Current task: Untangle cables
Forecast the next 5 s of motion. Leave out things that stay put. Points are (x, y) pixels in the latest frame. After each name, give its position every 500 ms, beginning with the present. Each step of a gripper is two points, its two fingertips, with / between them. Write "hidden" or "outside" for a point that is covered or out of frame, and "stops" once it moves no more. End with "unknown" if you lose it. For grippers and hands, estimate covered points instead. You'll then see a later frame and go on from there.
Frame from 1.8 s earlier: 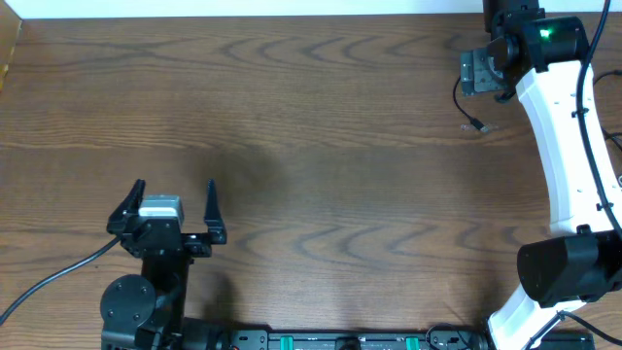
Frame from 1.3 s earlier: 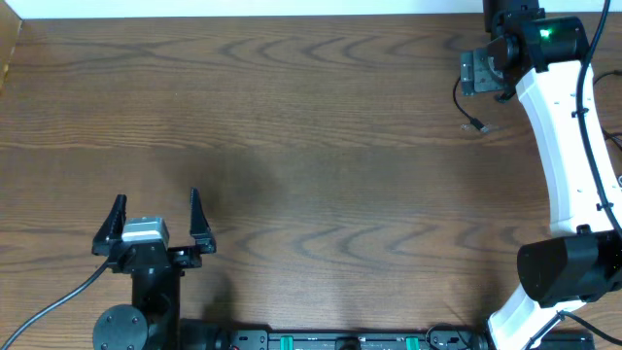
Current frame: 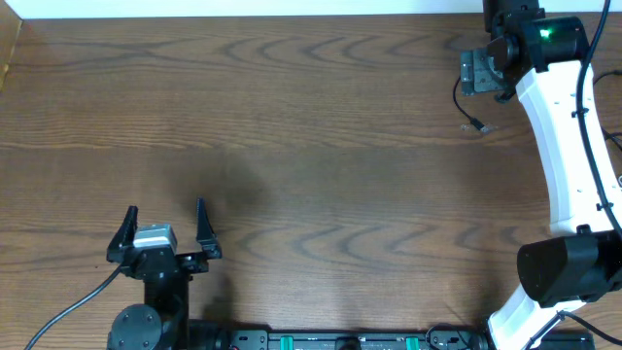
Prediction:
robot's left gripper: (137, 205)/(200, 199) (163, 210)/(217, 206) (172, 216)/(223, 212) (172, 216)/(223, 213) (179, 225)/(229, 224) (185, 238)/(234, 238) (185, 226)/(234, 225) (167, 188)/(222, 185) (178, 197)/(229, 195) (179, 198)/(230, 196) (171, 199)/(222, 195)

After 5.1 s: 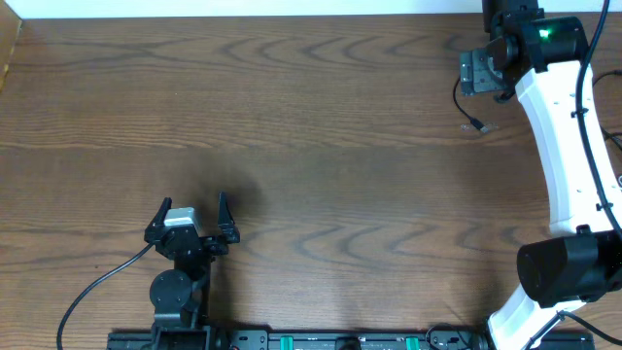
robot's right gripper: (477, 77)/(537, 69) (477, 77)/(537, 69) (477, 77)/(537, 69) (477, 77)/(537, 69) (481, 78)/(542, 67) (448, 28)/(506, 11) (462, 19)/(531, 1) (487, 79)/(561, 69) (488, 144)/(559, 139) (496, 177)/(563, 178) (480, 189)/(542, 187)

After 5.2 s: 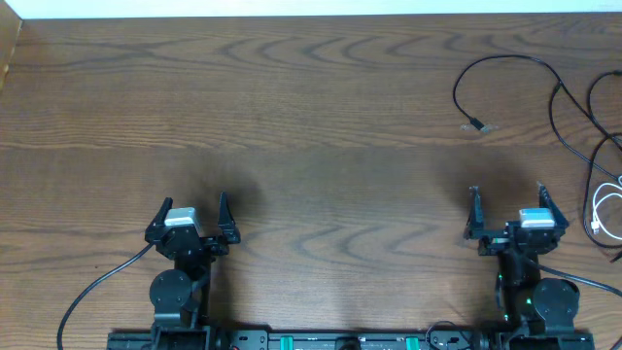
robot's right gripper: (476, 190)/(537, 187) (463, 197)/(520, 191) (463, 197)/(520, 191) (463, 195)/(521, 190) (465, 191)/(525, 185) (458, 198)/(514, 191) (463, 197)/(520, 191) (468, 196)/(525, 192) stops

